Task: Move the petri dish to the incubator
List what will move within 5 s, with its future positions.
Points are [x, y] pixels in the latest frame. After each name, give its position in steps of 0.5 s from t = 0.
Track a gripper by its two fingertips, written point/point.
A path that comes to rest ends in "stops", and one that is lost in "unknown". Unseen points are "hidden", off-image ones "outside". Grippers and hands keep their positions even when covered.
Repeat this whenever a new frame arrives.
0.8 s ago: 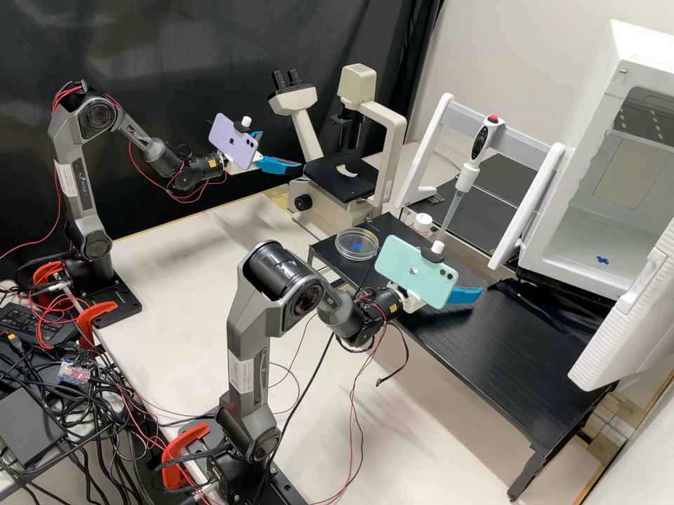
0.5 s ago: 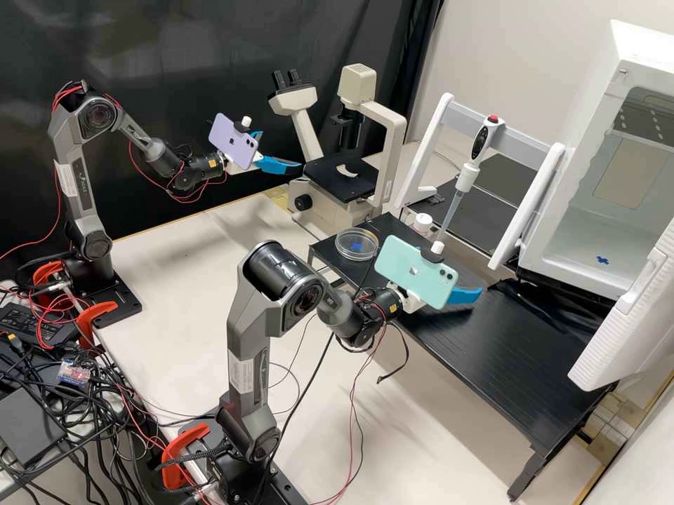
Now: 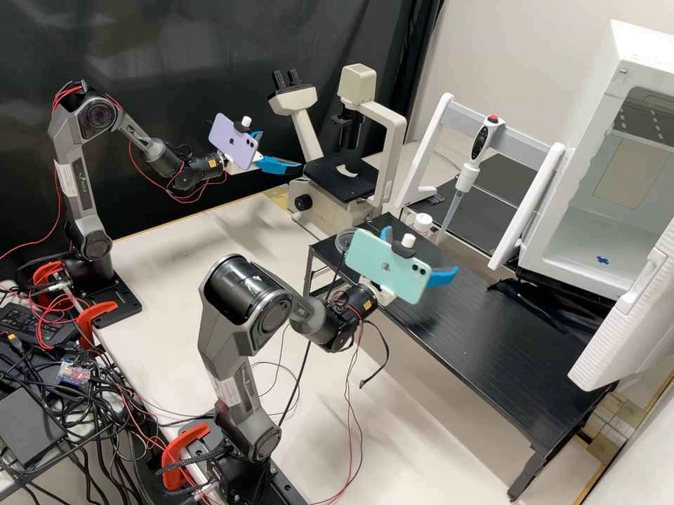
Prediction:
clear petri dish: [357, 244] hidden hidden hidden [363, 243] [368, 243] [368, 243] [444, 277] [517, 288] [583, 284] hidden
robot's right gripper: [452, 274]/[391, 235] [388, 239]/[323, 222] [395, 254]/[333, 234] [386, 254]/[346, 239] [385, 256]/[344, 241] [386, 257]/[345, 241] [389, 255]/[348, 239] [447, 281]/[405, 257] [544, 306]/[500, 273] [605, 299]/[560, 264] [622, 284]/[579, 251]

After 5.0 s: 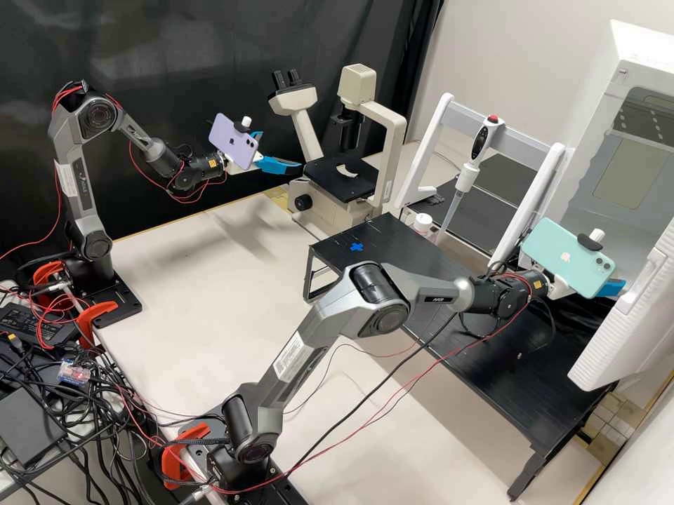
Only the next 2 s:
robot's right gripper: [622, 284]/[579, 251] [631, 274]/[589, 243] [636, 281]/[573, 237] [639, 293]/[575, 247] [626, 310]/[559, 256]

